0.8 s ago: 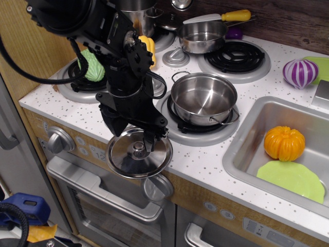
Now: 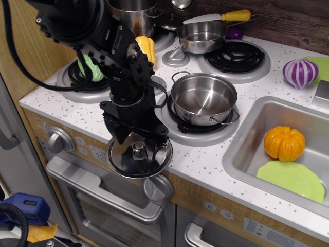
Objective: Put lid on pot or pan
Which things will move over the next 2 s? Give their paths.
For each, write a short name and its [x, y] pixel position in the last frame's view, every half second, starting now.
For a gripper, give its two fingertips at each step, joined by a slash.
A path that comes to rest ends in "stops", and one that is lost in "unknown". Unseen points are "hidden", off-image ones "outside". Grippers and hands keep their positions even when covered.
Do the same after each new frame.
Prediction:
round steel lid: [139, 153] [139, 154] [139, 153] [147, 124] [154, 96]
black robot gripper: [121, 144]/[152, 158] [128, 149]/[150, 158] [132, 150]/[143, 154] [139, 122]/[152, 126] [147, 94]/[160, 98]

